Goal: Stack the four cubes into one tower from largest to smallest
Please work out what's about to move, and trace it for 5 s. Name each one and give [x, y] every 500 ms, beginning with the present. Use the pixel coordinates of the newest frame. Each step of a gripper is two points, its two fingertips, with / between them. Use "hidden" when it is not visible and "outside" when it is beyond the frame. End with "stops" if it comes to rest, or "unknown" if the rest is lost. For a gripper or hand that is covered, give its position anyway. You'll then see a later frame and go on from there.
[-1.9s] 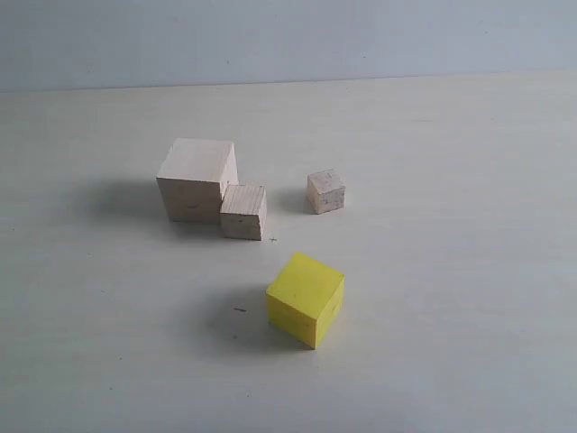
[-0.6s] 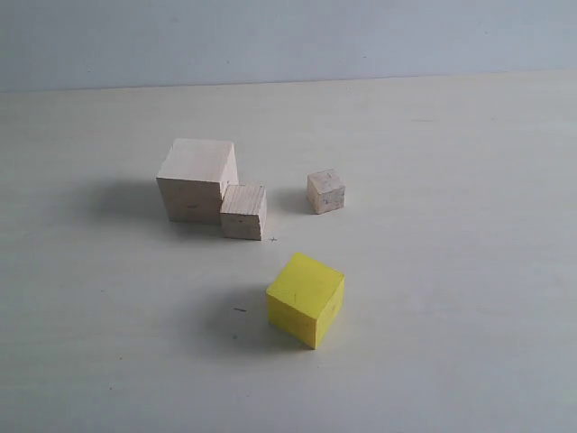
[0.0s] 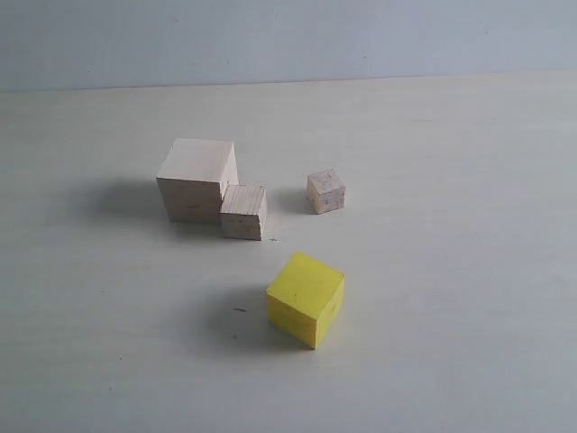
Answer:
large wooden cube: [197, 180] [197, 180] [197, 180] [197, 180] [197, 180] [197, 180] [197, 180] [223, 188] [236, 193] [244, 195] [245, 193]
medium wooden cube: [243, 212] [243, 212] [243, 212] [243, 212] [243, 212] [243, 212] [243, 212] [267, 223] [283, 227] [292, 230] [292, 230]
robot's left gripper: outside outside [96, 100]/[97, 101] [138, 135]/[139, 135] [127, 152]/[128, 152] [122, 123]/[123, 123] [159, 171]/[160, 171] [192, 178]/[193, 178] [211, 199]/[212, 199] [247, 227]/[247, 227] [261, 222]/[262, 222]
robot's right gripper: outside outside [460, 174]/[460, 174] [442, 142]/[442, 142] [445, 159]/[445, 159] [442, 159]/[442, 159] [439, 154]/[440, 154] [438, 147]/[438, 147] stops

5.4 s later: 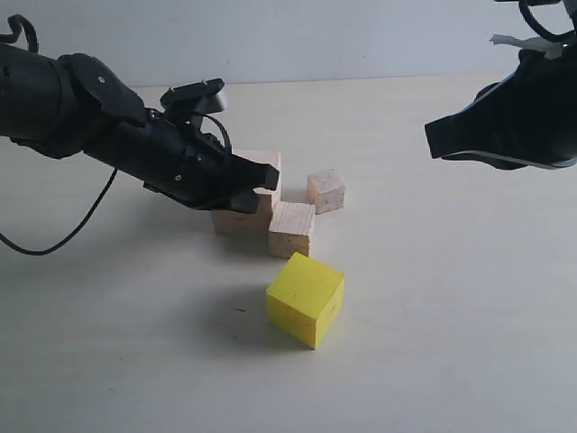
yellow cube: [306, 300] [306, 300] [306, 300] [306, 300] [306, 300] [306, 300] [306, 300] [306, 300] [306, 300] [306, 300] [303, 215]
robot's left gripper: [257, 205]/[258, 205] [260, 216]/[260, 216] [268, 213]/[269, 213] [267, 211]/[268, 211] [271, 192]/[271, 192] [200, 107]/[201, 107] [100, 90]/[100, 91] [102, 102]/[103, 102] [102, 103]/[103, 103] [102, 103]/[103, 103] [104, 114]/[105, 115]
robot's right gripper: [439, 149]/[439, 149] [438, 148]/[439, 147] [438, 148]/[439, 147] [438, 148]/[439, 147] [440, 153]/[440, 153] [375, 205]/[376, 204] [313, 301]/[340, 247] [291, 297]/[334, 231] [289, 315]/[334, 254] [287, 327]/[334, 271] [312, 284]/[347, 242]

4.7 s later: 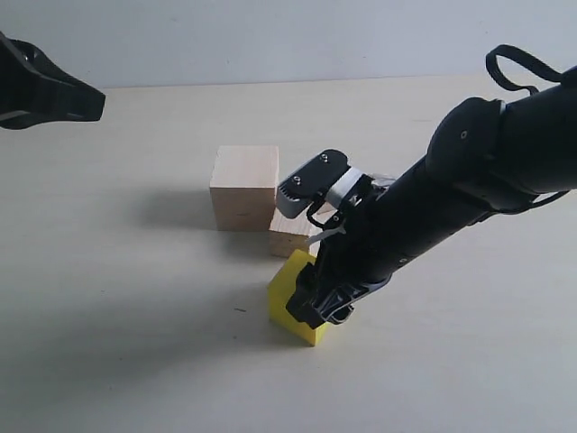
yellow cube: [307, 296] [300, 144] [270, 99] [251, 114] [244, 132] [245, 133] [244, 144] stops
robot's left gripper: [103, 106]/[104, 107] [104, 115]/[105, 115] [104, 117]/[105, 117] [104, 117]/[105, 117] [105, 122]/[106, 122] [106, 124]/[107, 124] [106, 125]/[107, 125] [106, 126]/[107, 126] [107, 127]/[107, 127] stops
robot's right gripper: [294, 315]/[327, 277] [303, 172]/[340, 129] [244, 105]/[292, 82] [205, 108]/[267, 102] [210, 121]/[270, 126] [216, 122]/[273, 129] [216, 136]/[272, 143] stops

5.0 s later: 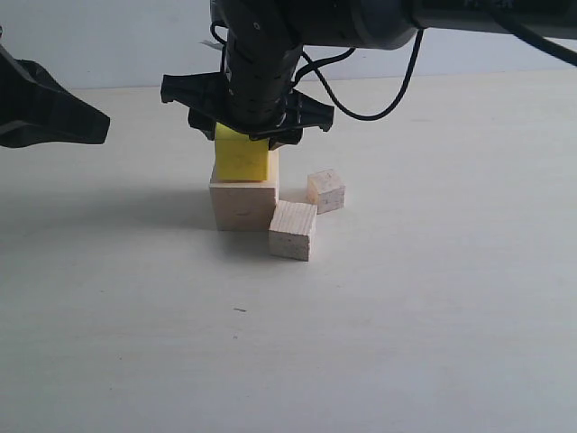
robot's left gripper: [107, 130]/[108, 131] [108, 130]/[108, 130] [108, 130]/[109, 130] [109, 130]/[109, 130] [109, 129]/[110, 130] [109, 130]/[110, 130] [109, 130]/[110, 130] [109, 130]/[110, 130] [105, 150]/[106, 151] [105, 166]/[106, 166] [104, 194]/[105, 195]
robot's right gripper: [214, 134]/[270, 143] [213, 134]/[271, 143] [208, 136]/[268, 148] [207, 137]/[268, 149] [208, 122]/[270, 136] [206, 71]/[275, 90] [270, 62]/[276, 61] [352, 57]/[352, 57] [374, 191]/[375, 191] [344, 183]/[344, 182] [315, 249]/[319, 212]

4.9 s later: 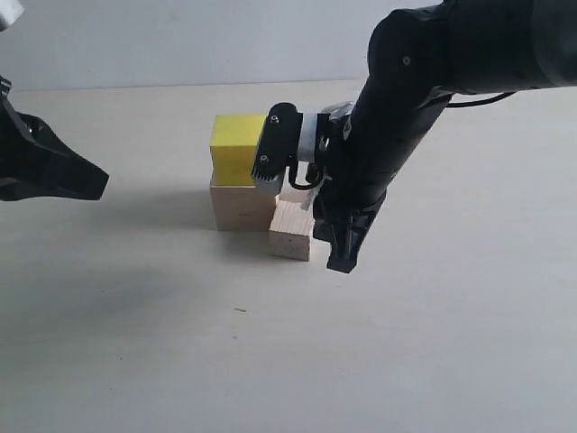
medium wooden cube: [292, 230] [292, 230] [292, 230] [292, 230] [292, 230] [297, 196] [307, 108] [271, 83] [223, 73] [230, 76] [246, 68]
robot's left gripper: [105, 186]/[105, 186] [104, 190]/[105, 191] [104, 183]/[105, 184] [104, 183]/[105, 183] [104, 183]/[105, 183] [104, 182]/[105, 182] [104, 180]/[105, 181] [105, 173]/[106, 173] [112, 175]/[113, 176] [112, 185]/[113, 185] [112, 185]/[113, 185]
robot's right gripper: [322, 237]/[324, 224] [301, 247]/[308, 192] [290, 245]/[303, 181] [289, 245]/[302, 181] [289, 260]/[303, 198] [305, 247]/[310, 204] [305, 134]/[337, 96] [234, 27]/[295, 23] [197, 68]/[254, 72] [207, 75]/[260, 63] [243, 80]/[263, 41]

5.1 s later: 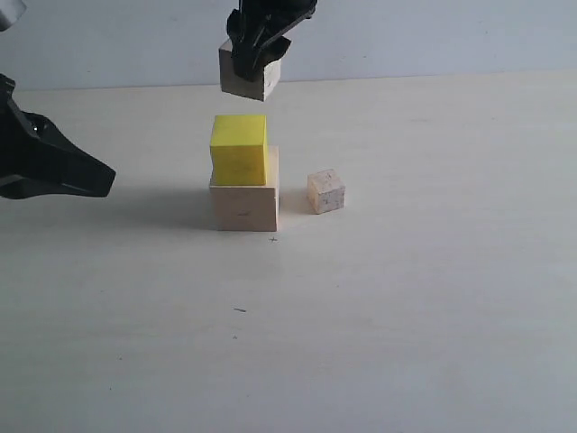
medium wooden cube: [250, 66] [227, 66] [235, 90] [242, 109] [241, 105] [237, 101] [237, 109] stops
robot's right gripper: [242, 78]/[262, 41] [227, 79]/[237, 40] [250, 121]/[255, 84] [245, 121]/[246, 83] [244, 118]/[246, 80] [239, 112]/[242, 74] [239, 122]/[242, 84] [239, 122]/[242, 84] [239, 130]/[243, 86] [232, 129]/[237, 83] [231, 122]/[236, 86]

